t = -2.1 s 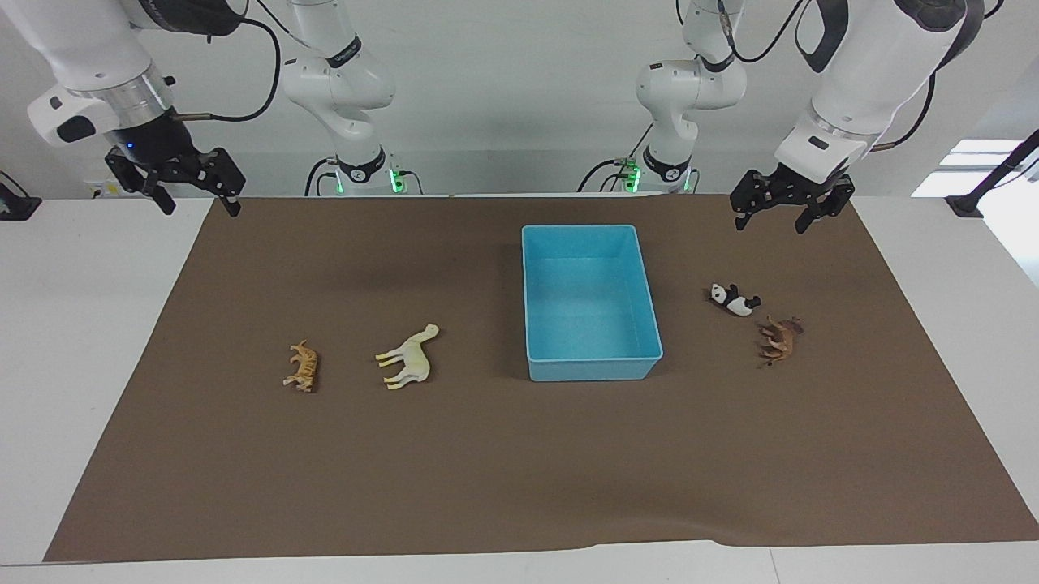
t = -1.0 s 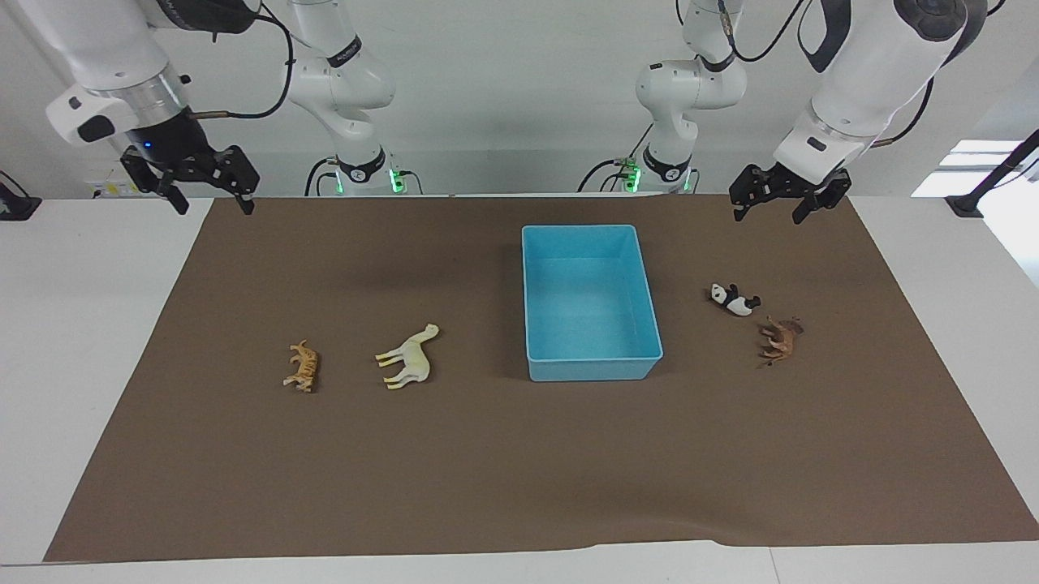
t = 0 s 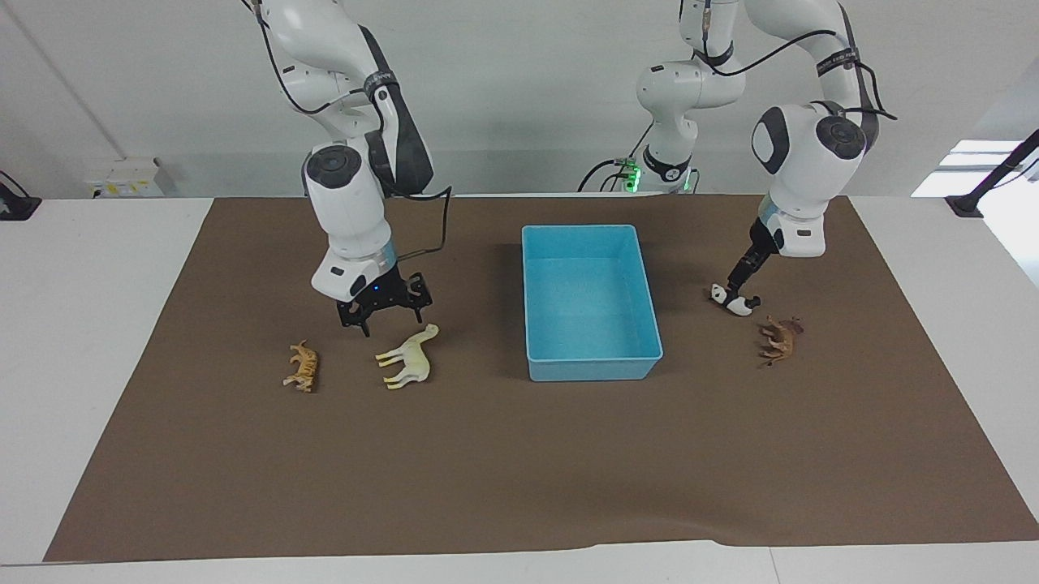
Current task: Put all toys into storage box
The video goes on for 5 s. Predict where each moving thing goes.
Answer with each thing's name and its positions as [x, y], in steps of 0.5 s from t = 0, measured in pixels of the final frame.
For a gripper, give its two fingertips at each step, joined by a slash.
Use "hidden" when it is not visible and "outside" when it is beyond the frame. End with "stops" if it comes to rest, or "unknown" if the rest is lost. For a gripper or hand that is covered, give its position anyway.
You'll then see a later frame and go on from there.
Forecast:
cream llama toy: [409, 357] [409, 357] [409, 357] [409, 357] [409, 358] [404, 354] [382, 313] [460, 284] [562, 287] [571, 302] [570, 302]
black and white panda toy: [734, 298] [734, 298] [734, 298] [736, 296] [725, 279] [636, 280] [588, 316] [568, 333] stops
robot's left gripper: [735, 290]/[757, 265] [736, 312]/[755, 287] [735, 316]/[750, 295] [739, 313]/[747, 303] [731, 295]/[741, 284] [604, 297]/[616, 288] [623, 306]/[653, 285] [751, 319]/[794, 311] [797, 342]/[845, 339] [781, 344]/[827, 345] [773, 343]/[818, 345]
robot's right gripper: [370, 338]/[418, 325] [374, 356]/[419, 342] [389, 367]/[432, 351] [393, 369]/[430, 355] [405, 368]/[424, 361] [382, 353]/[402, 346] [358, 299]/[383, 295] [512, 270]/[535, 267] [572, 304]/[592, 303] [541, 298]/[587, 301] [375, 314]/[433, 318]

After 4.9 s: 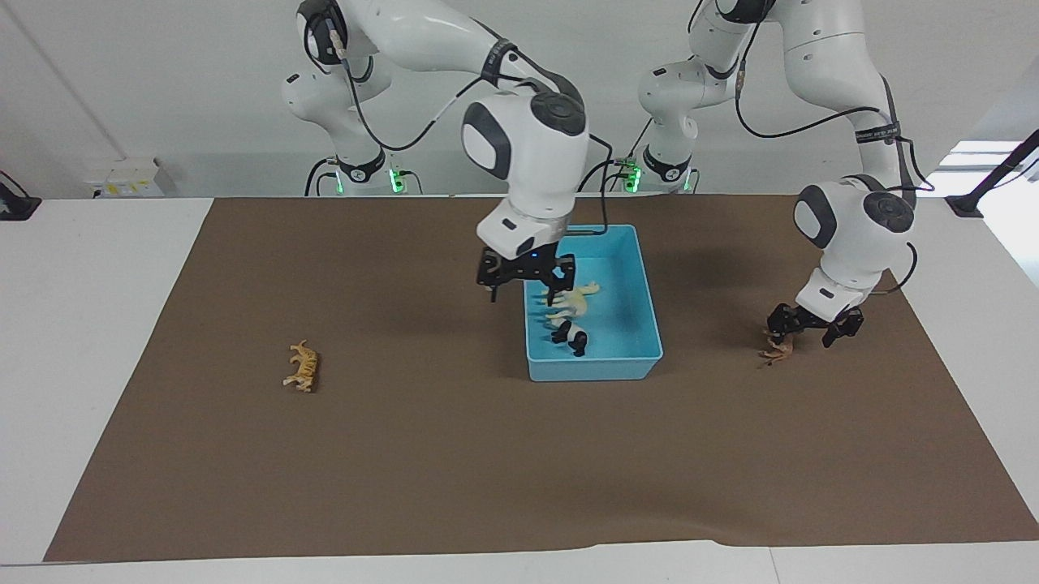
orange tiger toy: [302, 367] [302, 367] [302, 367] [300, 373] [300, 373] [302, 375] [312, 361] [395, 331] [532, 299] [564, 308] [557, 319]
brown lion toy: [779, 339] [778, 341] [773, 339] [765, 342] [766, 339] [708, 316] [631, 307] [614, 324] stops
robot's left gripper: [776, 342]/[821, 344] [763, 344]/[807, 346] [764, 347]/[796, 348] [760, 350]/[760, 350] [753, 350]/[753, 350] [704, 329]/[704, 329] [598, 313]/[606, 310] [609, 305]/[646, 288] [645, 296]/[681, 278] [717, 250]/[763, 238] [730, 200]/[782, 196]
robot's right gripper: [427, 303]/[482, 306] [295, 364]/[349, 370] [265, 377]/[312, 383] [286, 384]/[330, 389] [288, 386]/[324, 390] [293, 387]/[319, 391] [304, 374]/[332, 376] [366, 340]/[397, 346] [532, 299]/[562, 305] [557, 315]/[584, 321] [543, 308]/[588, 318]

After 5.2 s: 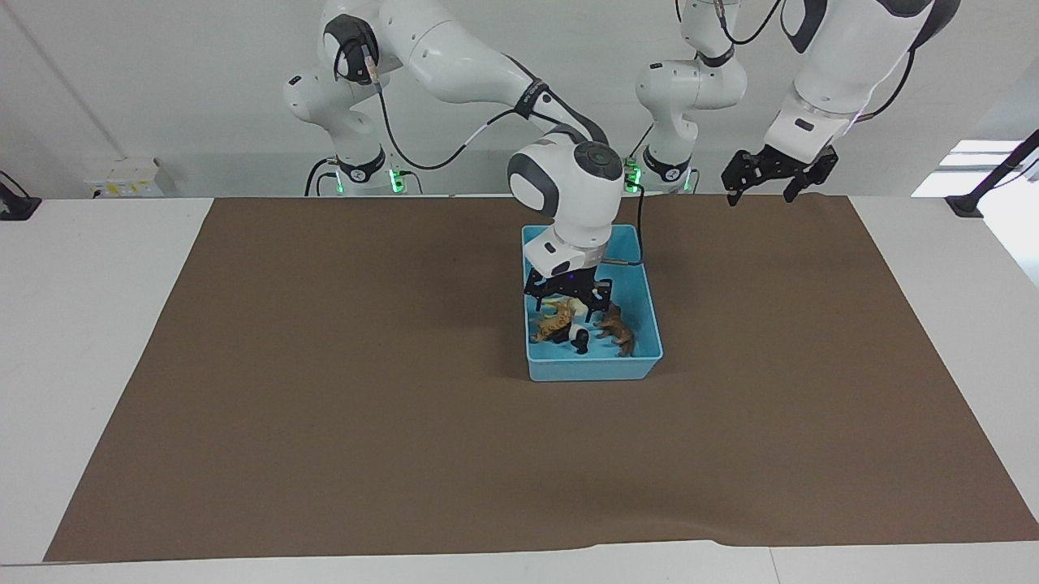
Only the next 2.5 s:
robot's right gripper: [527, 316]/[573, 327] [414, 312]/[469, 322] [259, 301]/[323, 303] [159, 243]/[225, 243] [147, 197]/[211, 195] [147, 228]/[209, 231]

